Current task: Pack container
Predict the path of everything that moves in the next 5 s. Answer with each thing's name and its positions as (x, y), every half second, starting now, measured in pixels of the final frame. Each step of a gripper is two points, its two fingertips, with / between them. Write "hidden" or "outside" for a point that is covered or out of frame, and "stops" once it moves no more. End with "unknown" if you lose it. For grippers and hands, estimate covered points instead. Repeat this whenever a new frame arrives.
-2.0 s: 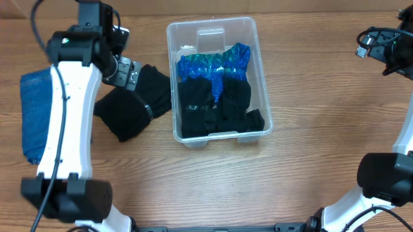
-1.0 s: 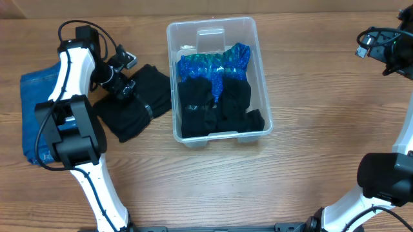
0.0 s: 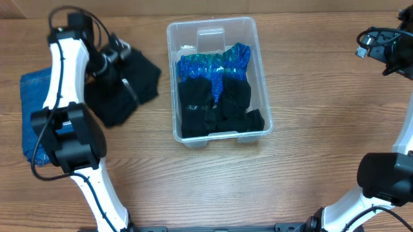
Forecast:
folded black garment with tape band: (121, 87) (173, 35) (231, 92) (229, 99) (226, 106) (223, 106) stops
robot's left gripper: (115, 77)/(117, 78) (169, 33)/(172, 37) (226, 78)/(227, 82) (229, 93)/(230, 96) (227, 100)/(229, 104) (210, 65)/(230, 90) (224, 100)/(226, 101) (218, 77)/(220, 78) (78, 70)/(81, 70) (99, 81)/(99, 81) (212, 80)/(212, 80)

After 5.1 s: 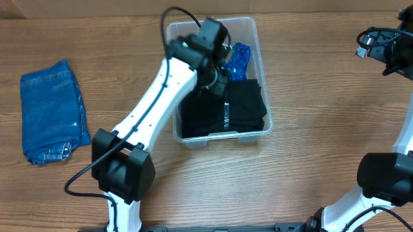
folded blue jeans: (53, 113) (53, 113) (53, 113) (53, 113) (53, 113) (53, 112) (52, 111) (57, 109) (81, 98) (105, 87) (105, 87)
robot's left gripper: (219, 88)/(219, 88) (224, 110)/(224, 111) (185, 71)/(190, 72) (65, 96)/(71, 93) (23, 135)/(29, 130) (6, 123)/(36, 104) (29, 130)/(52, 112) (38, 123)/(47, 114) (68, 87)/(76, 81) (72, 53)/(88, 48) (76, 80)/(100, 80)

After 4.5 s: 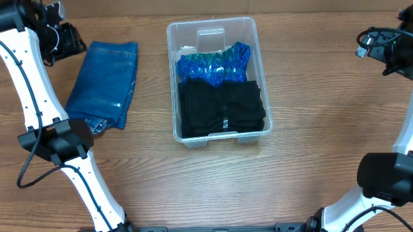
folded blue jeans: (105, 87) (105, 87) (105, 87) (106, 89) (106, 72) (160, 50) (229, 37) (227, 37) (235, 36) (245, 41) (223, 39)
robot's left gripper: (72, 53)/(88, 48) (76, 80)/(100, 80) (76, 83)/(102, 83) (91, 85)/(97, 85) (101, 72)/(103, 71) (128, 15)/(130, 14) (232, 18)/(235, 16) (219, 24)/(222, 22) (229, 21)/(231, 19) (231, 36)/(235, 35) (217, 22)/(221, 21)

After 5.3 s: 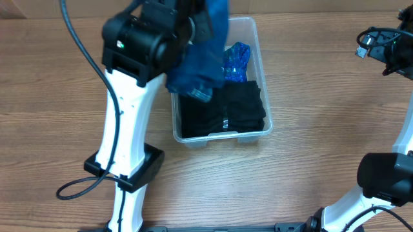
folded blue jeans: (197, 35) (221, 45) (217, 50) (219, 69) (218, 70) (218, 71) (218, 75) stops
robot's left gripper: (192, 19)/(196, 17) (216, 34)/(219, 33) (207, 39)/(209, 37) (206, 64)/(208, 63) (190, 69)/(211, 64) (214, 52)/(214, 52) (212, 90)/(212, 90) (208, 69)/(209, 69) (203, 62)/(210, 62) (68, 42)/(107, 25) (52, 77)/(95, 54)

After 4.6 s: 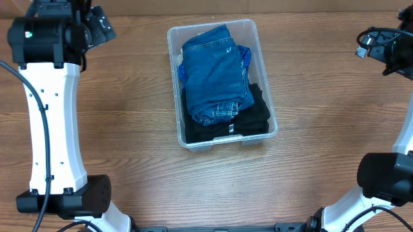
robot's left gripper: (59, 46)/(98, 27) (42, 106)/(90, 80) (81, 162)/(109, 137) (96, 156)/(120, 133) (95, 165)/(114, 140) (93, 166)/(110, 140) (99, 165)/(117, 140) stops
robot's right gripper: (361, 54)/(397, 68) (361, 54)/(397, 68) (360, 54)/(397, 68) (340, 47)/(388, 54) (344, 159)/(395, 150) (308, 174)/(349, 168) (308, 174)/(349, 168) (333, 138)/(381, 132) (312, 114)/(352, 112) (296, 128)/(331, 125) (291, 132)/(325, 129)

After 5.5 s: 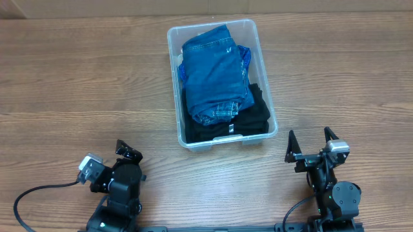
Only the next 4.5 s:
robot's left gripper: (101, 165)/(119, 141) (92, 149)/(110, 130) (99, 137)/(134, 132) (106, 137)/(142, 137) stops

